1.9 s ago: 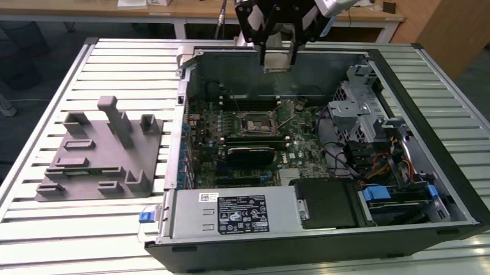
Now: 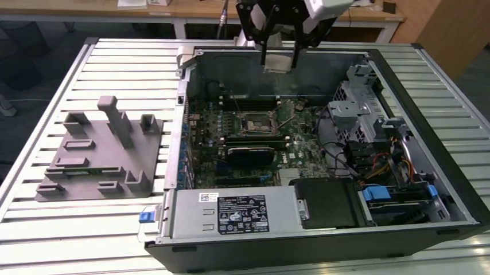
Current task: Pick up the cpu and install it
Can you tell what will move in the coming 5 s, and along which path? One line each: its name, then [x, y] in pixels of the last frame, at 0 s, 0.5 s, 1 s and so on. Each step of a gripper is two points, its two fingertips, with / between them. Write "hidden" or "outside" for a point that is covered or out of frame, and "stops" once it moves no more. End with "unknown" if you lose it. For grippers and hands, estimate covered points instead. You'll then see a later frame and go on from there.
silver square CPU: [278, 63] [278, 64] [277, 65] [277, 67] [276, 68] [276, 69] [275, 69] stops
gripper: [290, 71]/[264, 68] [290, 72]/[265, 68] [290, 74]/[265, 69] [290, 76]/[266, 69] [289, 77]/[266, 69] [289, 78]/[267, 69] [288, 79]/[267, 69] [288, 81]/[268, 70] [287, 82]/[269, 70] stops

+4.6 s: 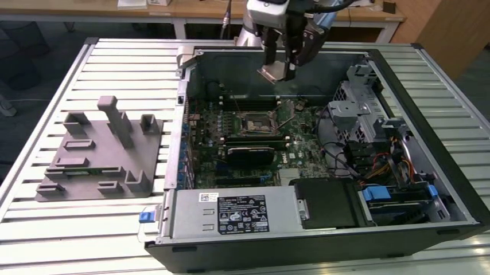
gripper: [286, 84]/[270, 71] [285, 85]/[271, 71] [284, 86]/[271, 72] [283, 88]/[272, 73] [281, 90]/[273, 75] [280, 92]/[273, 76] [278, 93]/[274, 77] stops

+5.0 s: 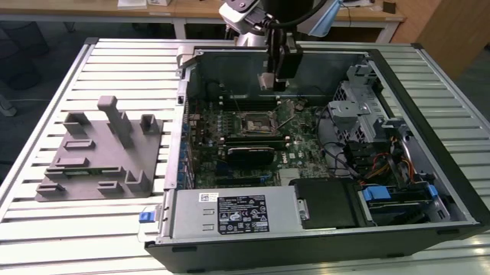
silver square CPU: [273, 81] [272, 82] [272, 84] [271, 86] [271, 88] [270, 89] [269, 90] [268, 92] [267, 93] [266, 95] [265, 97]
gripper: [277, 95]/[272, 79] [276, 96]/[272, 81] [276, 98]/[271, 82] [275, 100]/[271, 84] [275, 102]/[270, 87] [274, 104]/[269, 89] [272, 102]/[268, 87] [271, 104]/[267, 89] [270, 105]/[266, 91] [269, 107]/[266, 93] [268, 110]/[265, 96]

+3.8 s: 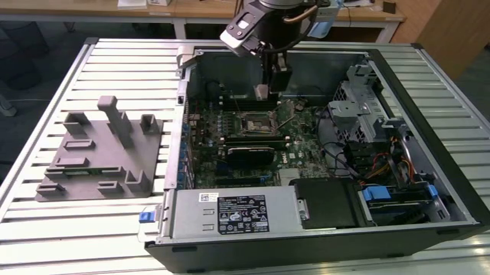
silver square CPU: [267, 92] [266, 95] [266, 97] [265, 99] [264, 101] [264, 103] [263, 105] stops
gripper: [271, 104]/[267, 90] [270, 106]/[266, 92] [268, 109]/[265, 95] [267, 111]/[264, 97] [267, 113]/[264, 99] [266, 116]/[263, 102] [266, 117]/[263, 103] [266, 117]/[263, 103] stops

